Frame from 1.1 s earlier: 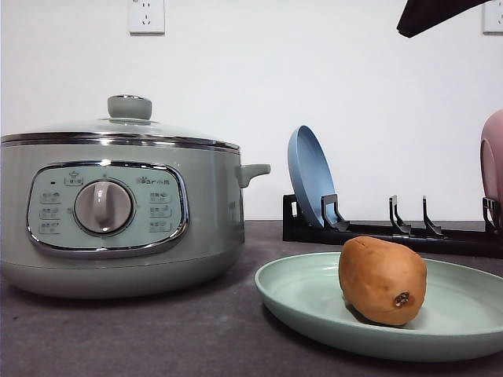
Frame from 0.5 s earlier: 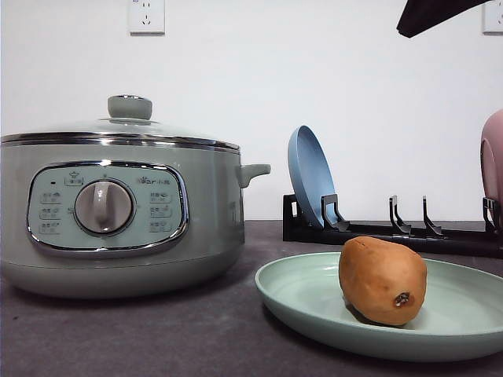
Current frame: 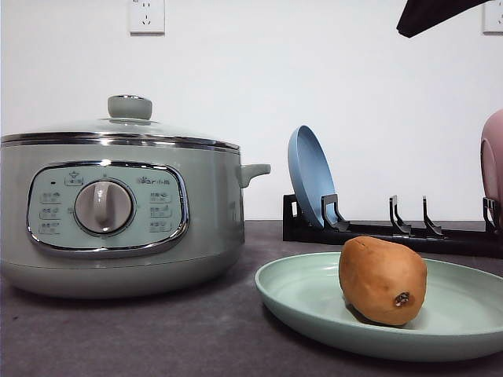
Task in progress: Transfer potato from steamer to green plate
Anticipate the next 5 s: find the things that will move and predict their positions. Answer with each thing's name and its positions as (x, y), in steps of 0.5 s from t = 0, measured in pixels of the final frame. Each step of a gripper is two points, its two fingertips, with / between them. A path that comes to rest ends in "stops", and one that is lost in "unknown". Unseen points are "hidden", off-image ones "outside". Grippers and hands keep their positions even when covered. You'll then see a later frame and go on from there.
robot's right gripper: (393, 27)/(393, 27) (393, 27)/(393, 27) outside outside outside outside stops

